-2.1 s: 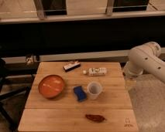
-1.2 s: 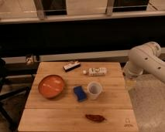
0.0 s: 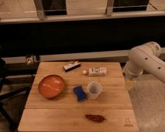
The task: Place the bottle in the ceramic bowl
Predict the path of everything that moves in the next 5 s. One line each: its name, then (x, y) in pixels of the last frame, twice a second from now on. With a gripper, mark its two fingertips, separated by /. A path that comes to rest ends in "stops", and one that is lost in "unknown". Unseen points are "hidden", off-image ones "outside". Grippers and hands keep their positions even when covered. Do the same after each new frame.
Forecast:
robot's right gripper: (127, 96)/(122, 77) (127, 96)/(122, 77) (127, 96)/(122, 77) (124, 90)/(119, 73) (121, 87)/(115, 70) (117, 84)/(111, 67) (113, 82)/(106, 66) (110, 81)/(103, 66) (109, 80)/(100, 66) (108, 80)/(99, 67) (107, 80)/(98, 68)

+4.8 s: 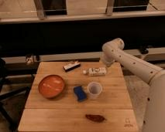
robot's right gripper: (108, 80)/(99, 68) (107, 80)/(97, 69) (106, 81)/(96, 70) (106, 82)/(96, 71) (105, 83)/(95, 72) (104, 84)/(94, 74) (103, 85)/(93, 75) stops

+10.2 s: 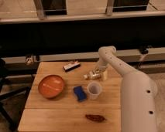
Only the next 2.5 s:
robot's right gripper: (102, 86)/(93, 76) (102, 86)/(93, 77) (102, 85)/(93, 77) (101, 84)/(94, 78) (97, 80)/(94, 77) (95, 77)/(94, 77)

